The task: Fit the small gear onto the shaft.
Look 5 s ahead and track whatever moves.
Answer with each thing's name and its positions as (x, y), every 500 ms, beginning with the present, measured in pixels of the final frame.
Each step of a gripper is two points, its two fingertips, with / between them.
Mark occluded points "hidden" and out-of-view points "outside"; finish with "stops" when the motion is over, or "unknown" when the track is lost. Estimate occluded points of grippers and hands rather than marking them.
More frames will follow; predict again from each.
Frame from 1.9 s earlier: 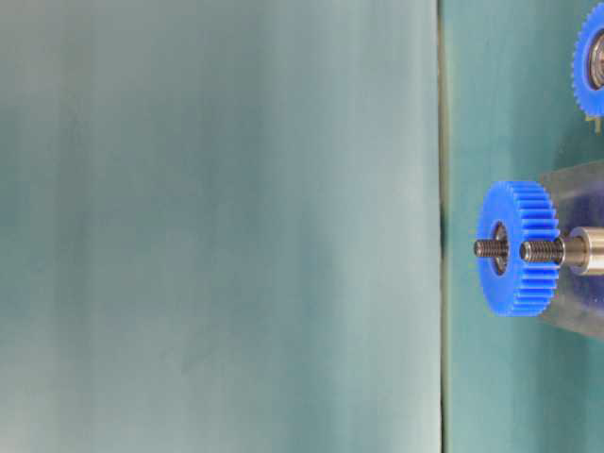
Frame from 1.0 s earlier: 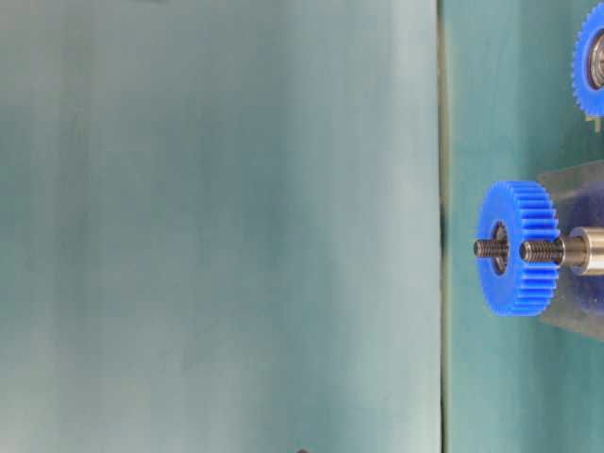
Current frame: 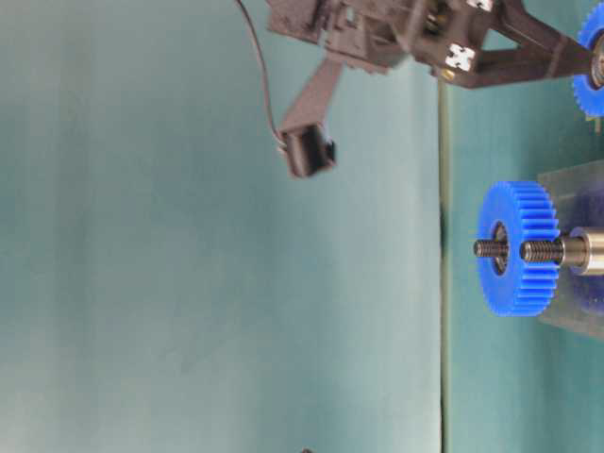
small blue gear: (602, 59) (602, 59) (543, 113) (470, 237) (511, 245) (534, 250) (545, 251) stops
robot's right gripper: (592, 68)/(553, 57) outside/(583, 56) (524, 108)/(511, 102) (460, 255)/(453, 241) (514, 256)/(501, 241) (509, 261)/(497, 245) (517, 270)/(494, 236) (488, 283)/(487, 281) (525, 208)/(525, 208) (486, 240)/(486, 240) (507, 275)/(507, 275)

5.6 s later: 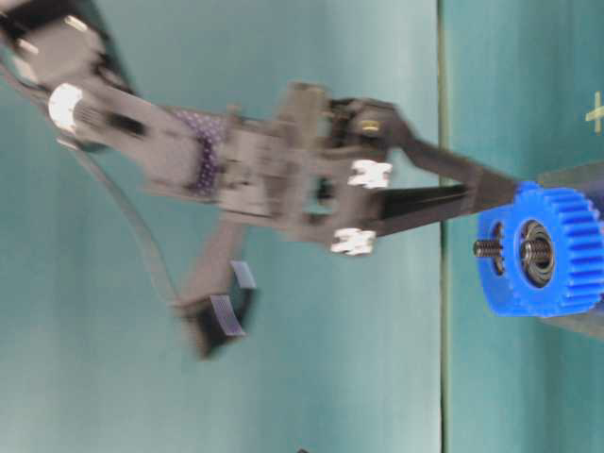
robot's right gripper: (507, 193)/(507, 193) (478, 267)/(478, 267) (508, 239)/(508, 239) (506, 186)/(506, 186) (510, 279)/(510, 278) (538, 144)/(538, 144) (463, 158)/(463, 158) (424, 117)/(424, 117) (407, 104)/(407, 104) (414, 98)/(414, 98) (415, 98)/(415, 98)

